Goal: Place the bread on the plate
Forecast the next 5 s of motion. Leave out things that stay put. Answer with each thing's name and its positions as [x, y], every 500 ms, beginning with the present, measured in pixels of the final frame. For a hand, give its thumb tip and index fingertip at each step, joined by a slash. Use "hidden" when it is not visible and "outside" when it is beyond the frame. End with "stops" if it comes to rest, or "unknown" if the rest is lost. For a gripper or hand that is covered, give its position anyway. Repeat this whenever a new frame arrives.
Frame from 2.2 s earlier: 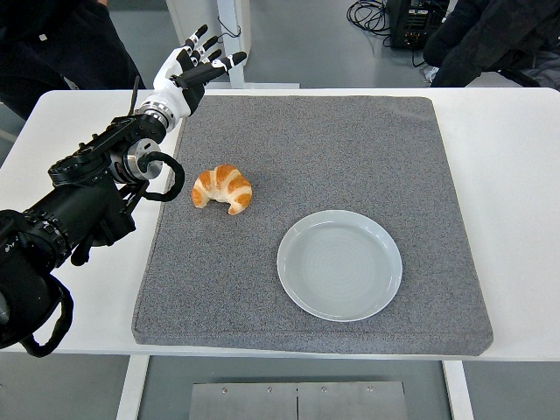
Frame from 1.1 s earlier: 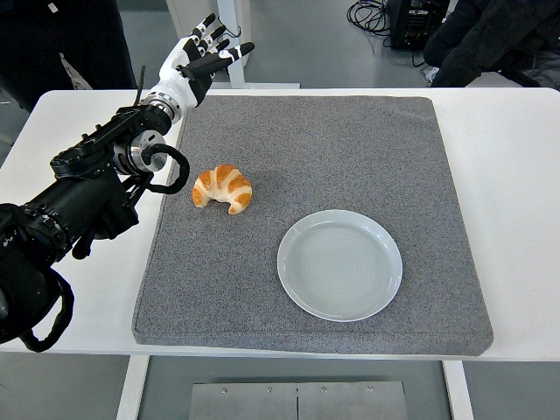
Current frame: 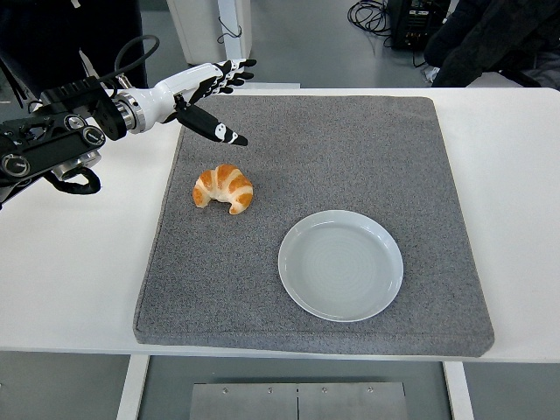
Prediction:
croissant: [222, 188] [222, 188] [222, 188] [222, 188] [222, 188] [222, 188] [220, 183] [221, 121] [225, 51] [260, 34] [358, 87]
white and black robot hand: [246, 142]/[255, 62] [228, 171]/[253, 97] [205, 195]/[245, 129] [214, 199]/[252, 132] [224, 206]/[260, 141] [226, 209]/[264, 153] [224, 199]/[250, 171] [226, 138]/[252, 113] [229, 70]/[259, 44] [265, 55]/[296, 27] [358, 107]/[395, 86]

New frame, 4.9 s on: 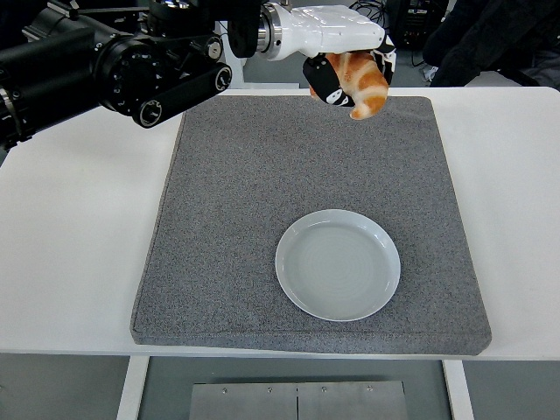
croissant: [352, 83] [378, 100] [401, 186] [363, 230] [345, 247] [338, 253] [335, 252] [336, 248] stops
white and black robot hand: [352, 103]/[388, 81] [377, 120]/[414, 100] [397, 204]/[439, 192] [358, 244]/[395, 237] [341, 259]/[376, 255] [334, 266]/[375, 258] [340, 259]/[406, 242] [368, 233]/[471, 201] [433, 109]/[535, 13] [318, 44]/[291, 0] [256, 69]/[220, 18]

